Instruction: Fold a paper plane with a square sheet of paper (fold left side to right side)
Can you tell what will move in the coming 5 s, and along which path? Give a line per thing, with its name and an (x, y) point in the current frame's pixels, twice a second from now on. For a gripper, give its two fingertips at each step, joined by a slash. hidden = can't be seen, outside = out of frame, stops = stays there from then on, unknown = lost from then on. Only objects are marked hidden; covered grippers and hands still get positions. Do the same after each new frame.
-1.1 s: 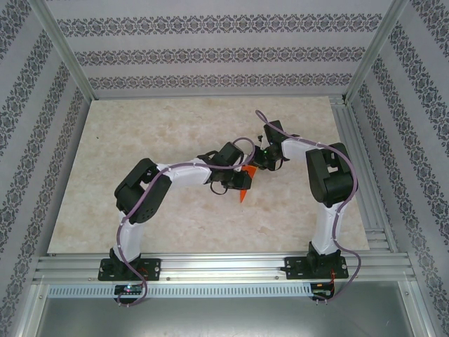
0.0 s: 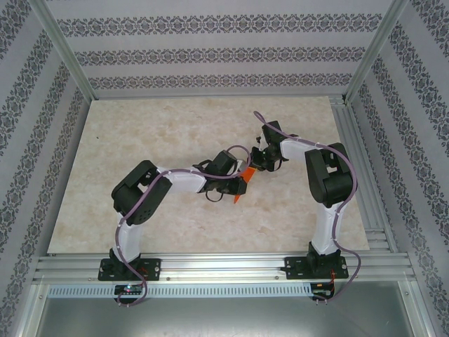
orange paper plane: (246, 176) (246, 176) (246, 176) (246, 176) (246, 176) (246, 180) (246, 185) (248, 185) (248, 185) (248, 186) (249, 162)
robot's left gripper: (242, 190)/(244, 191) (237, 203)/(239, 204) (227, 192)/(232, 192) (189, 177)/(202, 175) (180, 181)/(194, 178) (176, 180)/(191, 177) (173, 181)/(188, 178) (171, 181)/(188, 178) (163, 181)/(188, 175) (161, 182)/(186, 176) (158, 183)/(183, 177)
robot's right gripper: (248, 166)/(250, 167) (248, 167)/(250, 168) (251, 156)/(257, 158) (234, 173)/(252, 172) (243, 179)/(251, 178) (245, 170)/(245, 170) (253, 186)/(254, 186) (249, 183)/(257, 183) (247, 193)/(255, 192) (247, 194)/(252, 194) (246, 175)/(246, 175)

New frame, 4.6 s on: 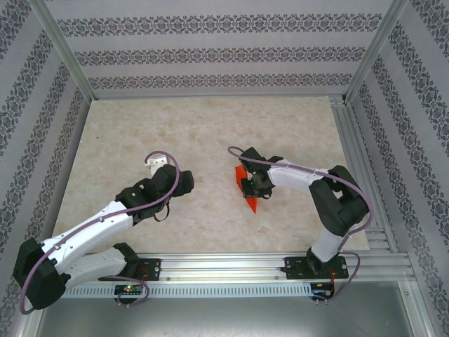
orange paper plane: (248, 186) (249, 156) (247, 145) (244, 154) stops
robot's left gripper: (160, 182)/(186, 176) (156, 183)/(182, 176) (152, 185)/(178, 178) (151, 184)/(177, 178) (151, 184)/(177, 178) (152, 183)/(178, 177) (148, 172)/(176, 166) (104, 162)/(132, 148) (108, 171)/(134, 163) (127, 162)/(152, 159) (129, 157)/(153, 155)
robot's right gripper: (247, 195)/(250, 195) (247, 164)/(248, 164) (247, 155)/(247, 155) (242, 164)/(244, 164) (241, 166)/(245, 166) (241, 164)/(247, 163) (256, 148)/(269, 148) (302, 157)/(328, 163) (306, 156)/(331, 162) (300, 148)/(324, 152) (299, 147)/(324, 150)

